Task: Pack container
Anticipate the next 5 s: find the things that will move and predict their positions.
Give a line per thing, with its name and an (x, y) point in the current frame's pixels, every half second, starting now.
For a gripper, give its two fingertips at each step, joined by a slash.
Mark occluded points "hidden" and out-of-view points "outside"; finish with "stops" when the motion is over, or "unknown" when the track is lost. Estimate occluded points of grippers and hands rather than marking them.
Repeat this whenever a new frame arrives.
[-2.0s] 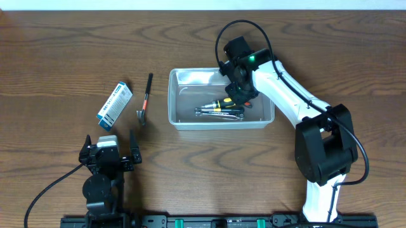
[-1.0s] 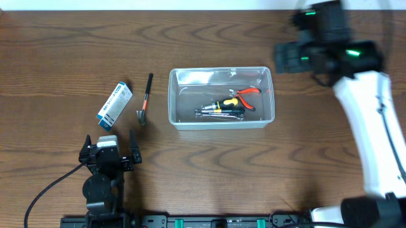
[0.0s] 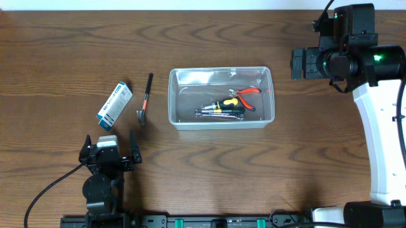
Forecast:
robot's left gripper: (95, 135)/(130, 131) (95, 135)/(130, 131) (95, 135)/(130, 131) (100, 130)/(134, 128) (88, 88)/(125, 86) (103, 80)/(136, 76) (120, 83)/(145, 84) (131, 96)/(150, 96) (133, 106)/(150, 108) (135, 112)/(152, 113) (137, 114)/(152, 115)

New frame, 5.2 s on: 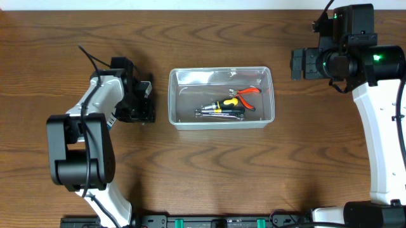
small hammer with black handle: (146, 99) (147, 100) (149, 100) (149, 82) (172, 63) (214, 82) (222, 101) (219, 110) (218, 114) (217, 117) (217, 118)
robot's left gripper: (140, 118)/(155, 119) (147, 118)/(153, 119) (150, 119)/(150, 119) (144, 94)/(145, 94) (167, 85)/(168, 85) (204, 105)/(204, 106) (203, 116)/(203, 116) (200, 121)/(200, 122) (198, 115)/(203, 126) (198, 90)/(207, 107) (129, 54)/(151, 68)

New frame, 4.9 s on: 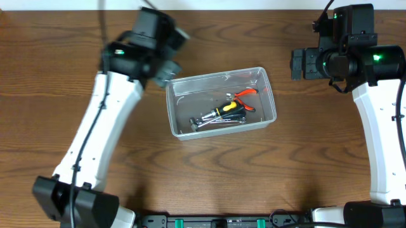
white and blue box: hidden (115, 106) (115, 106) (115, 106) (115, 106) (115, 106) (115, 106) (115, 106) (113, 99) (127, 76) (187, 78)
robot's left gripper: (146, 52)/(166, 68) (82, 64)/(110, 74) (85, 80)/(112, 88) (95, 88)/(119, 95) (101, 93)/(124, 100) (108, 95)/(129, 102) (112, 98)/(132, 104) (121, 102)/(124, 102) (121, 99)/(123, 100) (123, 46)/(125, 48) (205, 61)/(207, 64)

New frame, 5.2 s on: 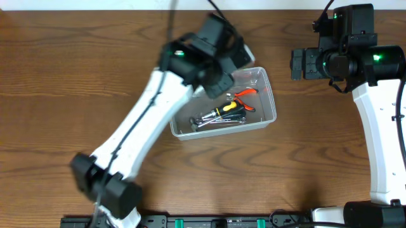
white and blue box: (211, 79) (221, 108) (219, 111) (221, 118) stops
robot's left gripper: (224, 76)/(226, 78) (231, 103)/(233, 105) (229, 109)/(230, 111) (226, 98)/(235, 119) (210, 88)/(223, 112) (185, 46)/(212, 67) (78, 41)/(116, 34) (68, 46)/(105, 34) stops
robot's right gripper: (292, 63)/(328, 61) (292, 63)/(328, 61) (292, 63)/(328, 61) (292, 63)/(328, 61) (292, 63)/(328, 61) (292, 63)/(328, 61) (292, 63)/(328, 61) (292, 63)/(328, 61) (295, 62)/(333, 60) (359, 70)/outside (326, 114)/(367, 120)

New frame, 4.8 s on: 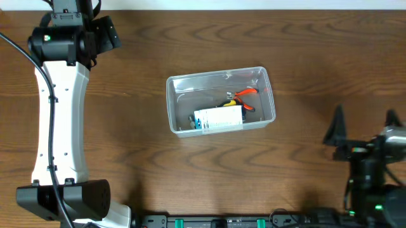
robot's left gripper: (68, 46)/(105, 34) (68, 46)/(105, 34) (68, 46)/(105, 34) (68, 46)/(105, 34) (68, 46)/(105, 34) (68, 46)/(105, 34) (68, 46)/(105, 34) (1, 64)/(52, 40) outside/(48, 142) (59, 138)/(94, 120) (81, 141)/(109, 125)
robot's right gripper: (337, 106)/(385, 110) (312, 117)/(348, 120) (303, 122)/(337, 124) (299, 126)/(333, 126) stops

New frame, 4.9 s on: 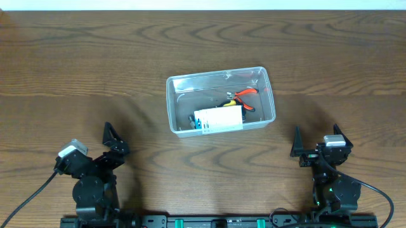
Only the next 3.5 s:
robot's left gripper: (79, 141)/(107, 124) (87, 142)/(114, 127) (92, 143)/(117, 127) (93, 143)/(118, 128) stops

